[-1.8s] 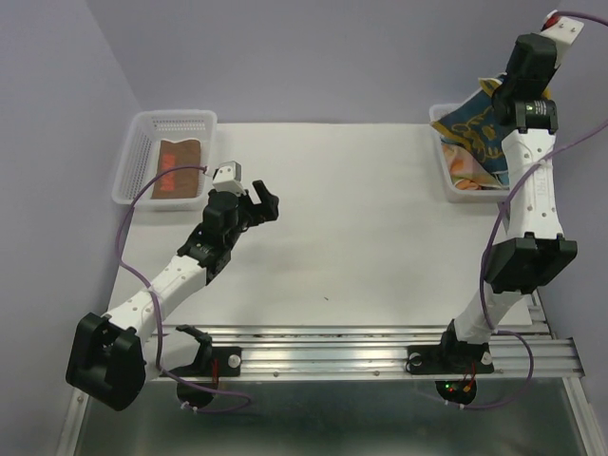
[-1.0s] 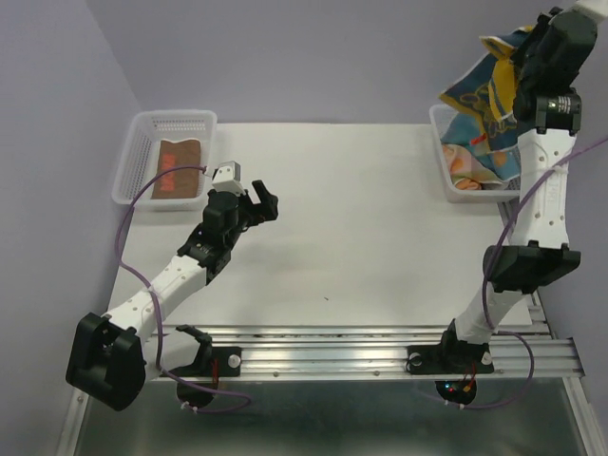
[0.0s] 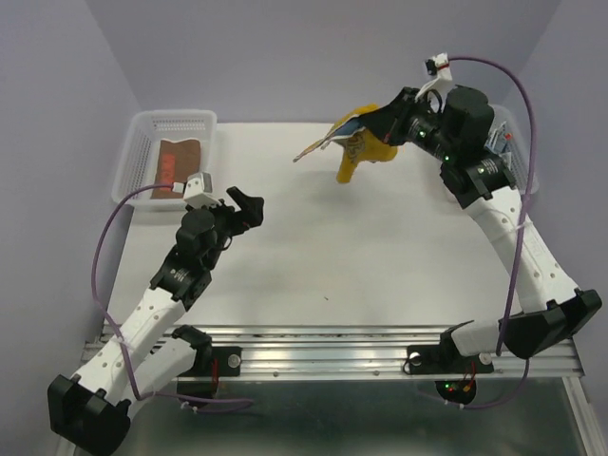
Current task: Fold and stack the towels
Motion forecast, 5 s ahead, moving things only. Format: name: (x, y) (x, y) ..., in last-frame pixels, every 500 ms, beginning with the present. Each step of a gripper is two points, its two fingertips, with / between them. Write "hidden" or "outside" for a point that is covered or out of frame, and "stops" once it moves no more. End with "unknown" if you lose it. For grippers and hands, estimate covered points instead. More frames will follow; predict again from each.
yellow and blue tiger towel: (356, 142) (340, 201) (332, 200) (332, 194) (333, 192) (333, 192) (333, 192) (331, 196) (327, 206) stops
robot's left gripper: (234, 207)/(261, 198) (215, 229)/(238, 216) (232, 231)/(257, 218) (245, 228)/(272, 218) (269, 225)/(296, 218) (282, 224)/(306, 219) (293, 222)/(300, 221) (296, 233)/(296, 233) (295, 244)/(295, 244) stops
robot's right gripper: (363, 114)/(364, 114) (332, 155)/(332, 155) (321, 159)/(323, 159) (326, 161)/(353, 159) (376, 224)/(405, 233) (378, 225)/(406, 236) (378, 227)/(406, 237) (375, 235)/(404, 243) (363, 247)/(385, 250) (368, 249)/(386, 253) (372, 248)/(372, 248)

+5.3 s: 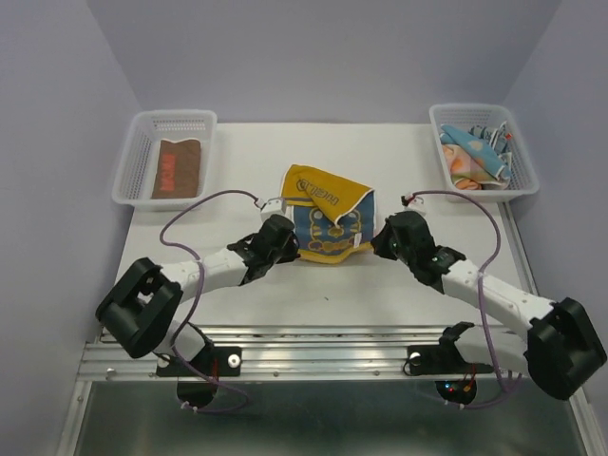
yellow and blue tiger towel: (329, 213) (332, 237) (351, 256) (342, 246) (331, 232) (326, 206) (325, 216) (325, 229) (325, 237) stops
robot's left gripper: (297, 248)/(297, 248) (302, 200)/(302, 200) (287, 217)/(287, 217) (289, 203)/(289, 203) (285, 167)/(285, 167) (286, 130)/(286, 130) (288, 155)/(288, 155) (286, 203)/(286, 203) (290, 232)/(290, 232) (286, 240)/(286, 240) (278, 261)/(282, 260)
robot's right gripper: (373, 240)/(373, 240) (382, 192)/(382, 192) (429, 204)/(429, 204) (420, 191)/(420, 191) (386, 166)/(386, 166) (379, 137)/(379, 137) (369, 148)/(369, 148) (368, 197)/(368, 197) (367, 236)/(367, 236) (369, 248)/(369, 248) (363, 274)/(364, 275)

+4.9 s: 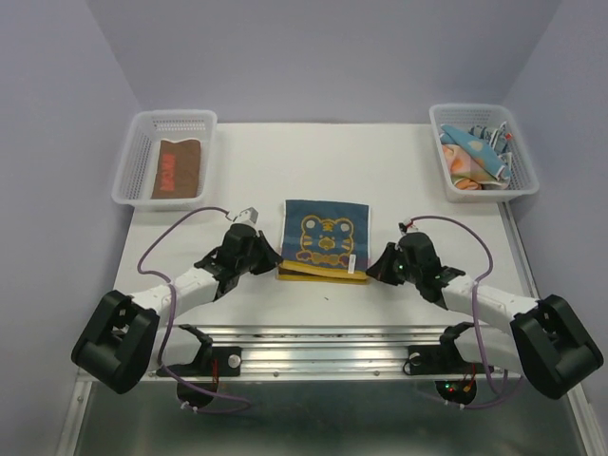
yellow and blue tiger towel: (324, 241) (324, 241) (324, 241) (324, 241) (324, 241) (324, 240) (322, 247) (321, 262) (321, 267) (321, 272) (321, 275)
robot's left gripper: (281, 258)/(281, 258) (264, 255)/(288, 248) (269, 207)/(290, 201) (281, 206)/(293, 204) (288, 203)/(291, 203) (289, 203)/(289, 203) (285, 214)/(285, 214) (283, 241)/(283, 241) (278, 256)/(278, 256) (262, 271)/(283, 264) (262, 269)/(287, 262)
robot's right gripper: (365, 272)/(365, 272) (351, 266)/(374, 271) (356, 217)/(383, 221) (363, 214)/(379, 217) (362, 209)/(370, 210) (362, 209)/(362, 209) (361, 222)/(361, 222) (359, 251)/(359, 251) (361, 268)/(361, 268) (357, 288)/(371, 286) (361, 282)/(381, 285)

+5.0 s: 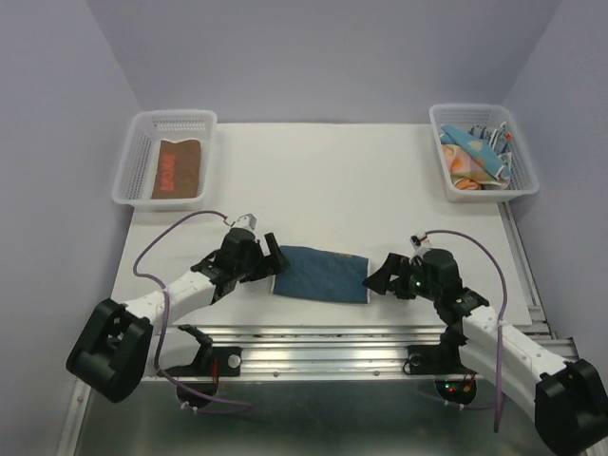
yellow and blue tiger towel: (321, 275) (325, 274) (308, 258) (252, 241) (233, 225) (198, 211) (163, 201) (162, 184) (170, 173) (173, 169) (175, 168)
robot's left gripper: (263, 270)/(288, 263) (287, 264)/(292, 264) (277, 236)/(277, 236) (217, 213)/(217, 213) (210, 183)/(210, 183) (180, 164)/(180, 164) (157, 157)/(157, 157) (165, 147)/(165, 147) (174, 151)/(174, 151) (174, 141)/(174, 141) (165, 119)/(179, 144)
robot's right gripper: (362, 283)/(381, 286) (362, 280)/(382, 284) (364, 278)/(384, 282) (364, 279)/(386, 282) (360, 274)/(382, 277) (365, 269)/(389, 274) (378, 260)/(404, 266) (380, 247)/(406, 253) (378, 243)/(404, 251) stops

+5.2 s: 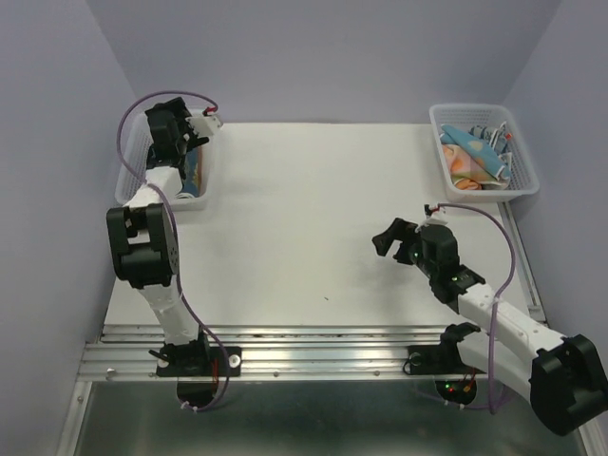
light blue polka-dot towel: (477, 152) (477, 152) (477, 152) (477, 152) (479, 141) (462, 137) (409, 172) (350, 279) (351, 289) (351, 289) (344, 261)
robot's left gripper: (161, 105)/(179, 130) (188, 59)/(227, 72) (241, 194)/(268, 193) (219, 191)/(248, 182) (221, 202)/(249, 192) (216, 196)/(244, 186) (213, 203)/(238, 192) (218, 210)/(243, 198) (262, 234)/(288, 227) (309, 257)/(319, 257) (319, 223)/(322, 223)
robot's right gripper: (374, 237)/(399, 243) (389, 197)/(416, 209) (479, 141)/(505, 161) (477, 154)/(501, 170) (491, 146)/(492, 147) (508, 95)/(508, 95) (447, 93)/(447, 93) (399, 223)/(420, 240) (384, 229)/(408, 239) (368, 260)/(385, 266) (360, 229)/(377, 236)

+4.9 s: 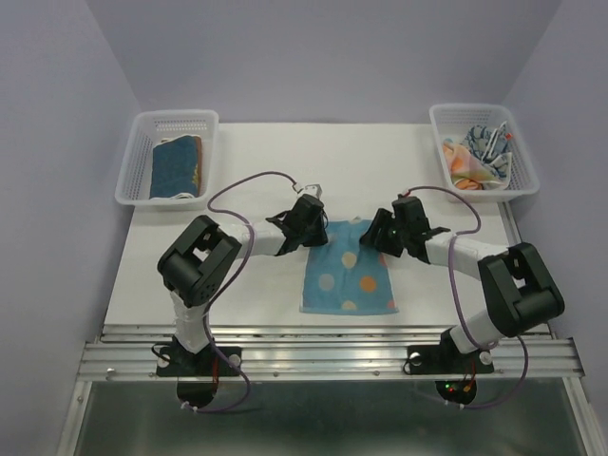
light blue polka-dot towel: (349, 269) (333, 241) (333, 241) (333, 241) (333, 241) (333, 241) (333, 242) (334, 223) (340, 222) (335, 233) (332, 241)
robot's left gripper: (323, 238)/(326, 237) (291, 222)/(310, 220) (274, 275)/(295, 271) (288, 279)/(301, 277) (295, 275)/(295, 275) (293, 281)/(293, 281) (293, 282)/(293, 282) (307, 205)/(307, 205) (289, 182)/(289, 182) (285, 175)/(285, 175) (277, 158)/(277, 158)
robot's right gripper: (362, 239)/(378, 246) (362, 217)/(383, 225) (359, 269)/(380, 273) (366, 277)/(386, 281) (369, 282)/(389, 286) (368, 279)/(386, 283) (375, 280)/(375, 280) (374, 208)/(374, 208) (400, 163)/(400, 163) (401, 161)/(401, 161) (376, 156)/(376, 156)

